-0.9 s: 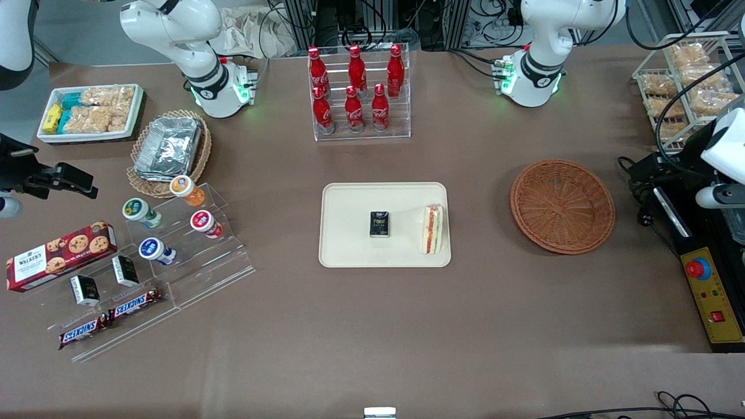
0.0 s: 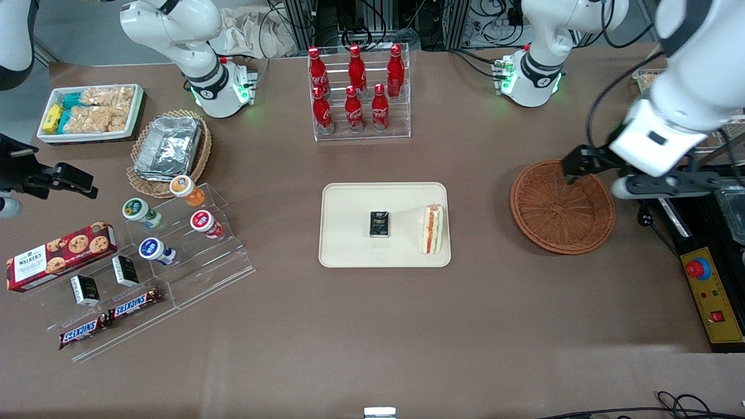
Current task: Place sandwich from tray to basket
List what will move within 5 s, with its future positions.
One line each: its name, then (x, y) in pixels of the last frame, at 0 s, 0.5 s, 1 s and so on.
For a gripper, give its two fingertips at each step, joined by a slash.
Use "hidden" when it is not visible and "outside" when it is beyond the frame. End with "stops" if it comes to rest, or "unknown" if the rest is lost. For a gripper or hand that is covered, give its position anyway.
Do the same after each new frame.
wrapped triangular sandwich: (432, 229) (432, 229) (432, 229) (432, 229) (432, 229) (432, 229) (432, 229) (436, 234) (467, 230) (520, 218) (577, 203)
gripper: (567, 181)/(615, 178) (489, 182)/(532, 174) (446, 183)/(485, 178) (427, 186)/(461, 184) (420, 201)/(452, 199) (413, 210)/(444, 209) (417, 212)/(440, 211) (427, 216)/(437, 215) (454, 211)/(461, 209) (523, 186)/(531, 182) (613, 172)/(620, 167)

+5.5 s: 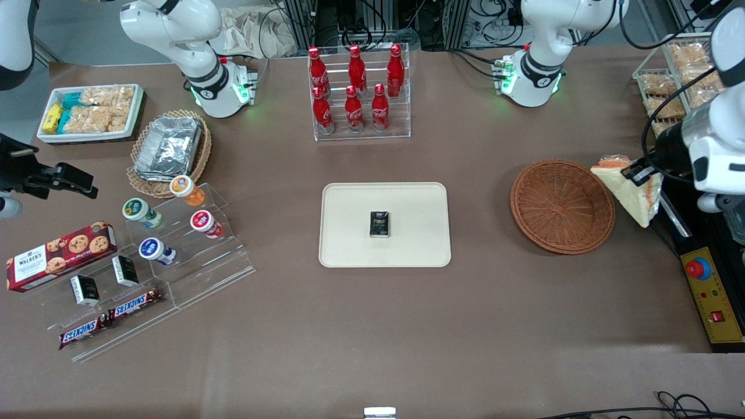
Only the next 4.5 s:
wrapped triangular sandwich: (630, 190) (612, 200) (597, 203) (581, 206) (565, 209) stops
gripper: (626, 177)/(632, 171) (608, 191)/(614, 186) (588, 189)/(592, 184) (571, 197)/(576, 193) (561, 202)/(565, 198) (551, 208)/(561, 197) (545, 212)/(565, 192) (544, 202)/(567, 184) (566, 196)/(593, 178) (610, 190)/(643, 175)

